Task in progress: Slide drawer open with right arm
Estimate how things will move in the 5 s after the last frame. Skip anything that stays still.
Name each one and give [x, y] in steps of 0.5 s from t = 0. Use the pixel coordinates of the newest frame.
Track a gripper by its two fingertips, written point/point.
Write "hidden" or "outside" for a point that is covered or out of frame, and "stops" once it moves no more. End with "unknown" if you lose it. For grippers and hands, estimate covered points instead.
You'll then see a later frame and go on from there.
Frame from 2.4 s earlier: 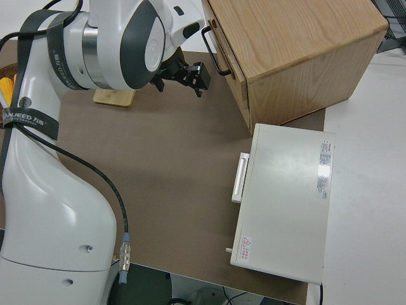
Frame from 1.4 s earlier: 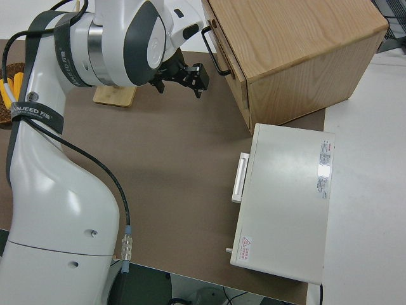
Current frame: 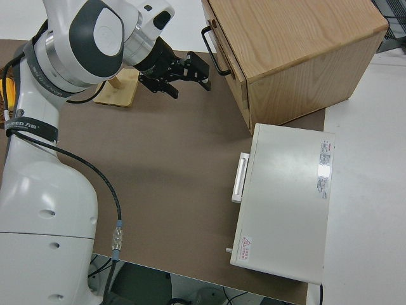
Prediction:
wooden drawer with black handle: [269, 38] [269, 38] [269, 38] [269, 38] [269, 38] [269, 38] [269, 38] [268, 39] [261, 41] [251, 45] [238, 50]
robot's right gripper: [210, 88]/[179, 95] [200, 65]/[179, 85] [205, 45]/[191, 70] [208, 38]/[199, 62] [205, 38]/[201, 61] [206, 38]/[208, 60] [211, 38]/[215, 58] [215, 46]/[216, 49] [211, 48]/[211, 49] [195, 55]/[195, 55] [177, 62]/[177, 62]

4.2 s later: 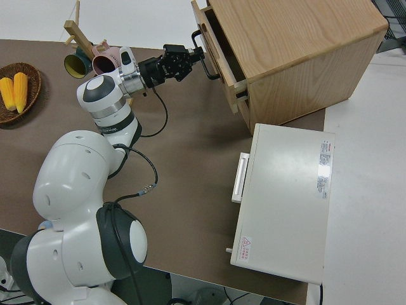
wooden drawer with black handle: [259, 42] [246, 47] [233, 52] [220, 57] [209, 62] [198, 66] [190, 70] [184, 72] stops
small green carton: hidden hidden hidden [215, 71] [205, 75] [194, 80] [186, 83] [180, 85] stops
robot's right gripper: [205, 51]/[205, 51] [187, 58]/[187, 58] [173, 64]/[173, 64] [164, 68]/[164, 68] [150, 74]/[150, 74] [141, 77]/[141, 77] [132, 81]/[132, 81] [128, 83]/[128, 83] [129, 82]/[130, 83] [120, 74]/[131, 90] [116, 75]/[126, 91]

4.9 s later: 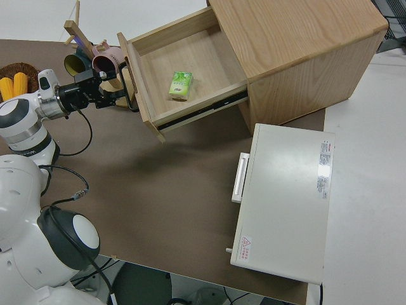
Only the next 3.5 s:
robot's right gripper: [117, 74]/[127, 91] [106, 81]/[109, 96] [111, 82]/[103, 92] [133, 82]/[112, 82] [169, 80]/[138, 75] [190, 85]/[155, 82] [200, 88]/[164, 83] [197, 89]/[161, 83]

